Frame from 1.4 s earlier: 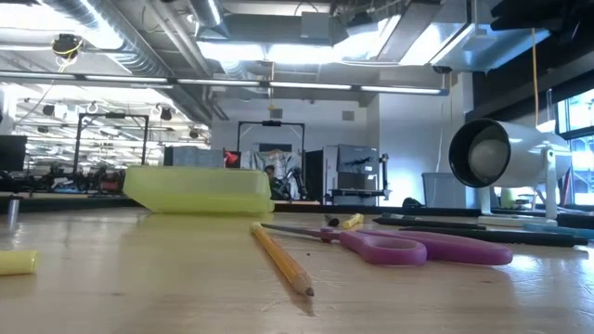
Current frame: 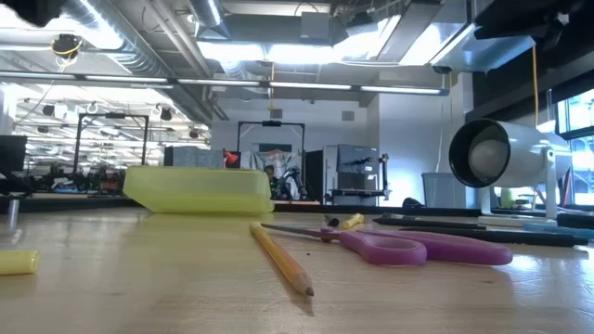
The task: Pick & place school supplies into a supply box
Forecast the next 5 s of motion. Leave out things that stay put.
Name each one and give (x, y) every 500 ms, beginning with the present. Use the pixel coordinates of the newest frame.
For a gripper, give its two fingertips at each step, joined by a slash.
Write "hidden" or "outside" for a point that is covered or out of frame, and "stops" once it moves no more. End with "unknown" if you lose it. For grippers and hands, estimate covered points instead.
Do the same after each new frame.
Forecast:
yellow highlighter: (15, 263) (16, 255) (16, 247) (32, 231) (108, 183) (185, 134) (211, 136) (207, 171) (206, 189) hidden hidden
robot's left gripper: outside outside outside outside (37, 93)/(36, 90) (174, 109)/(174, 108) (193, 149)/(192, 149) (181, 178)/(180, 178) (177, 197)/(176, 197) (176, 197)/(175, 197) (185, 192)/(182, 192)
robot's right gripper: (475, 25)/(475, 37) (464, 30)/(466, 43) (460, 38)/(462, 49) (460, 38)/(462, 49) (464, 37)/(464, 49) (463, 27)/(463, 41) (455, 22)/(459, 39) (446, 57)/(453, 73) (501, 109)/(514, 121) (562, 162)/(580, 166) outside

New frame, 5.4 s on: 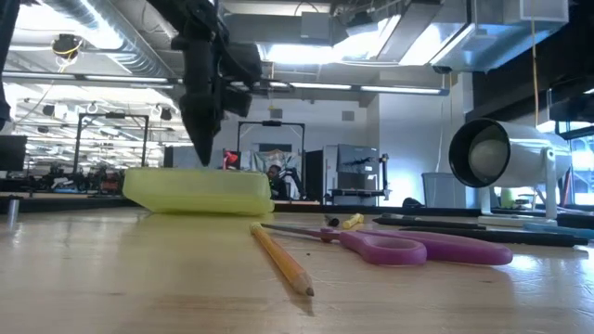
black pen: hidden hidden hidden hidden hidden (444, 13) hidden hidden hidden (243, 96) (219, 149)
robot's left gripper: (207, 163)/(206, 162) (234, 128)/(236, 121) (247, 103)/(251, 90) (233, 81)/(239, 65) (235, 71)/(242, 55) outside outside outside outside (245, 101)/(246, 101) (211, 168)/(211, 168)
robot's right gripper: outside outside outside outside outside (447, 20)/(443, 25) outside outside outside/(380, 13) (436, 70)/(435, 89) (440, 72)/(442, 93)

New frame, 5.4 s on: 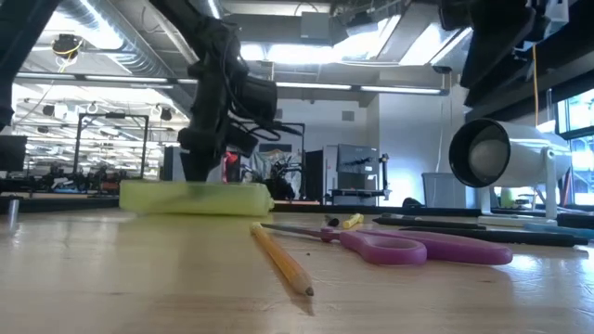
black pen: (200, 191) (198, 190) (197, 184) (197, 173) (200, 169) hidden hidden hidden hidden hidden hidden
light blue pen: (562, 230) (562, 230) (562, 230) (559, 230) (552, 229) (549, 228) (546, 227) (488, 154) (416, 64) (374, 8) (373, 6)
robot's left gripper: (193, 201)/(193, 201) (192, 202)/(191, 202) (191, 196)/(191, 196) (200, 171)/(200, 170) (205, 175)/(205, 175) (202, 180)/(202, 180) (205, 180)/(205, 179) (253, 137)/(253, 135) (322, 23)/(323, 17) (332, 10)/(332, 2) outside
robot's right gripper: (463, 90)/(469, 108) (534, 150)/(566, 156) (574, 226)/outside (586, 247)/outside (592, 247)/outside (592, 247)/outside outside (550, 208)/(553, 209) (405, 67)/(407, 71) outside/(365, 0) outside/(365, 1)

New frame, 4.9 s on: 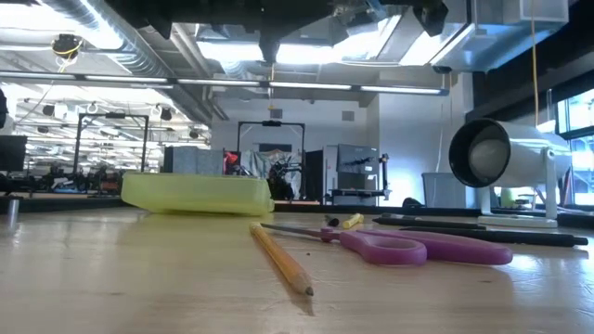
light blue pen: (375, 6) (366, 6) (357, 5) (348, 5) (318, 42) (248, 124) (213, 159) hidden hidden hidden hidden
robot's left gripper: (332, 6)/outside outside outside outside (323, 18)/(323, 16) (252, 135)/(252, 135) (214, 180)/(214, 179) (201, 207)/(201, 207) (205, 204)/(205, 204) (235, 166)/(236, 165) (251, 134)/(252, 132)
robot's right gripper: outside/(365, 0) outside/(357, 1) outside/(340, 1) outside (377, 53)/(381, 72) (412, 94)/(419, 109) (414, 94)/(421, 110) (470, 128)/(469, 139) (511, 207)/(502, 204) (543, 233)/(526, 230) (548, 259)/(536, 254)

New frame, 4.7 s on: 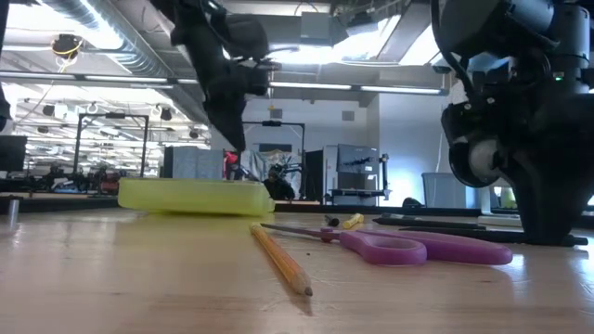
black pen: (497, 236) (492, 227) (488, 221) hidden hidden (325, 5) (306, 9) (292, 21) (265, 82) (237, 142) hidden
robot's left gripper: (242, 151)/(243, 149) (258, 129)/(259, 127) (281, 80)/(282, 76) (298, 11)/(297, 4) (300, 2)/outside (300, 13)/outside outside outside (300, 6)/(300, 3) (244, 142)/(244, 141) (200, 170)/(201, 169)
robot's right gripper: (558, 257)/(541, 252) (544, 258)/(538, 255) (517, 214)/(514, 214) (399, 56)/(399, 61) outside (321, 7)/(322, 13) (305, 21)/(306, 27) (295, 16)/(296, 22) (310, 61)/(315, 76) (372, 144)/(380, 153) (385, 154)/(393, 162)

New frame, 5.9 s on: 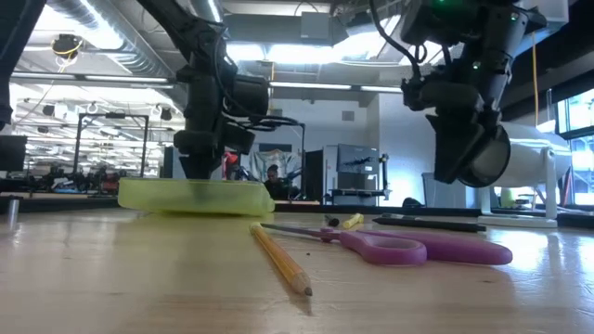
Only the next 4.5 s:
black pen: (430, 224) (430, 224) (430, 224) (430, 224) (424, 224) (401, 190) (384, 106) hidden hidden hidden
robot's left gripper: (199, 203)/(199, 203) (199, 203)/(199, 203) (207, 188)/(206, 187) (230, 154)/(231, 152) (237, 149)/(239, 146) (283, 104)/(284, 97) (313, 59)/(312, 52) (338, 20)/(337, 9) outside outside
robot's right gripper: (436, 181)/(445, 184) (449, 203)/(459, 206) (461, 228)/(468, 229) (467, 237)/(467, 235) (467, 237)/(468, 236) (432, 203)/(432, 204) (412, 115)/(413, 118) (401, 40)/(402, 44) (395, 3)/(395, 9) outside

